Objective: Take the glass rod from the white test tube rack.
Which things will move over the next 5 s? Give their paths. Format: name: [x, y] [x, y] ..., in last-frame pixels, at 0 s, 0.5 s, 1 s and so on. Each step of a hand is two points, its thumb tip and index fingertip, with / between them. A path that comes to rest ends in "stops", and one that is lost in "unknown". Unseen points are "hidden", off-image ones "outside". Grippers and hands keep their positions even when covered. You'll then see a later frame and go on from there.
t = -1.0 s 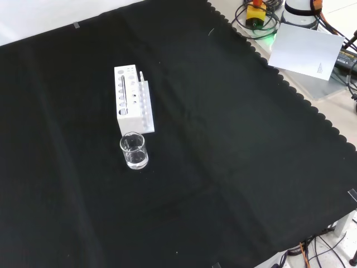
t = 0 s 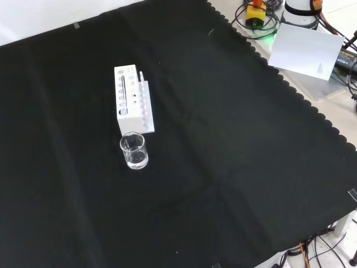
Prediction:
white five-fingered robot hand: outside outside outside outside outside [134, 20]/[99, 15] [135, 29]/[100, 25] [137, 43]/[103, 41] [139, 57]/[106, 58] [139, 64]/[109, 64] [138, 70]/[110, 72]

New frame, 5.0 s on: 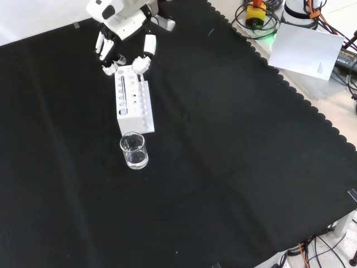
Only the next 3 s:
clear glass rod: [125, 102] [125, 102] [125, 102] [125, 102] [122, 102] [126, 94] [128, 80]
white five-fingered robot hand: [138, 70]/[110, 72] [138, 78]/[112, 81] [136, 83]/[112, 86] [130, 85]/[116, 88] [125, 84]/[117, 87] [130, 74]/[122, 77] [135, 56]/[125, 57]

